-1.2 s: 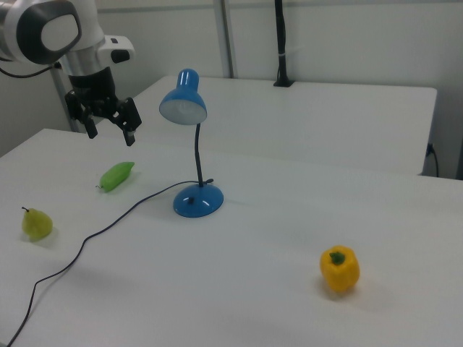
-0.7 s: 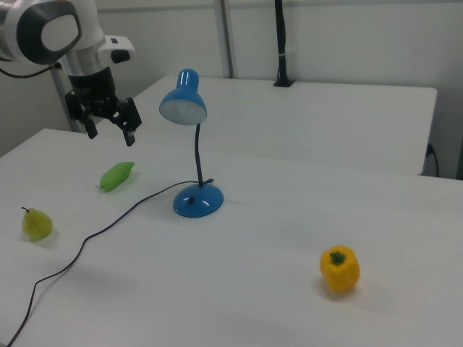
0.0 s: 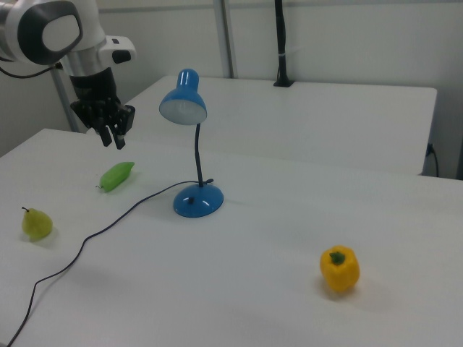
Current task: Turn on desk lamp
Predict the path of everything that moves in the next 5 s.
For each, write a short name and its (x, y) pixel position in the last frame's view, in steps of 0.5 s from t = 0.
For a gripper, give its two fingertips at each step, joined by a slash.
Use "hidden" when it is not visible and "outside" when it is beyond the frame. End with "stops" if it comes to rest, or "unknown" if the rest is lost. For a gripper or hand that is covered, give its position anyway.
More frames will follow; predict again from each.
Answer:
gripper: (129, 148)/(117, 146) (124, 147)/(123, 147) (123, 156)/(123, 156) (146, 172)/(146, 171) (165, 180)/(164, 180) (180, 185)/(180, 185) (193, 189)/(192, 188) (200, 195)/(200, 195) stops

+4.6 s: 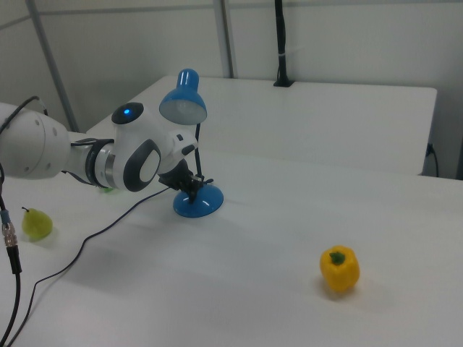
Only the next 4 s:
gripper: (203, 197)/(203, 197) (203, 197)/(203, 197) (203, 197)/(203, 197) (203, 198)/(203, 198) (201, 201)/(201, 201) (180, 210)/(175, 209) (144, 185)/(114, 179) (106, 151)/(73, 141) (109, 143)/(82, 131)

